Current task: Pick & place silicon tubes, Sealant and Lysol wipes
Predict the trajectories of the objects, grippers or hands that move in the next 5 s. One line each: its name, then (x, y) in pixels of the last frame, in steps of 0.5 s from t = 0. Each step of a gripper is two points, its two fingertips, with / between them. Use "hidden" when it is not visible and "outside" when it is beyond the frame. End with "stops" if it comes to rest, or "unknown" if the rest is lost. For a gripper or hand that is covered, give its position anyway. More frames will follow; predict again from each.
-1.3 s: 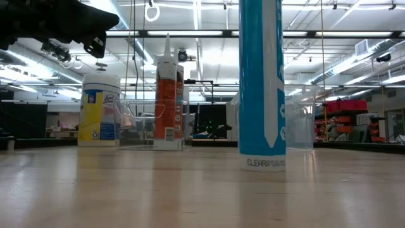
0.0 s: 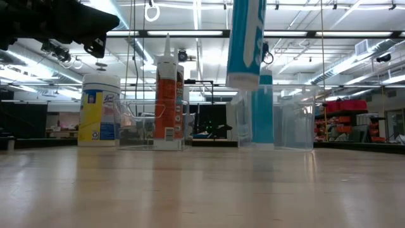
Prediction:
blue and white silicone tube: (247, 41) (252, 32) (254, 40) (258, 67) (260, 96) (261, 104) (263, 104) (265, 105) stops
robot's left gripper: (119, 20)/(118, 19) (119, 20)/(118, 19) (119, 20)/(118, 19) (119, 20)/(118, 19) (119, 20)/(118, 18) (119, 20)/(118, 19) (119, 20)/(118, 19) (119, 20)/(118, 19) (126, 21)/(125, 20) (123, 18)/(123, 18) (129, 34)/(129, 34)
robot's right gripper: outside outside outside/(259, 6) (256, 36)/(267, 39) (248, 67)/(258, 68) (247, 74)/(258, 75) (249, 75)/(263, 76) (250, 65)/(265, 67) (245, 43)/(254, 46) (198, 10)/(198, 10) (212, 14)/(212, 14)

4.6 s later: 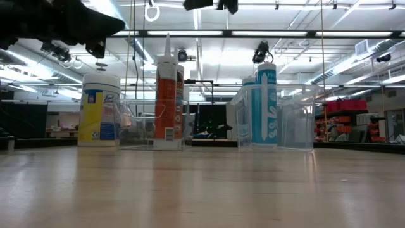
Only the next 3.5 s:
robot's left gripper: (123, 23)/(123, 23) (129, 32)/(129, 32) (124, 31)/(124, 31) (98, 19)/(98, 19) (88, 21)/(88, 21) (93, 42)/(93, 42) (95, 47)/(94, 47) (96, 47)/(95, 46)
robot's right gripper: (189, 7)/(189, 8) (232, 31)/(232, 31) (293, 35)/(293, 35) (312, 50)/(312, 50) (324, 47)/(324, 47) (331, 53)/(331, 53) (326, 56)/(325, 57) (326, 56)/(325, 57)

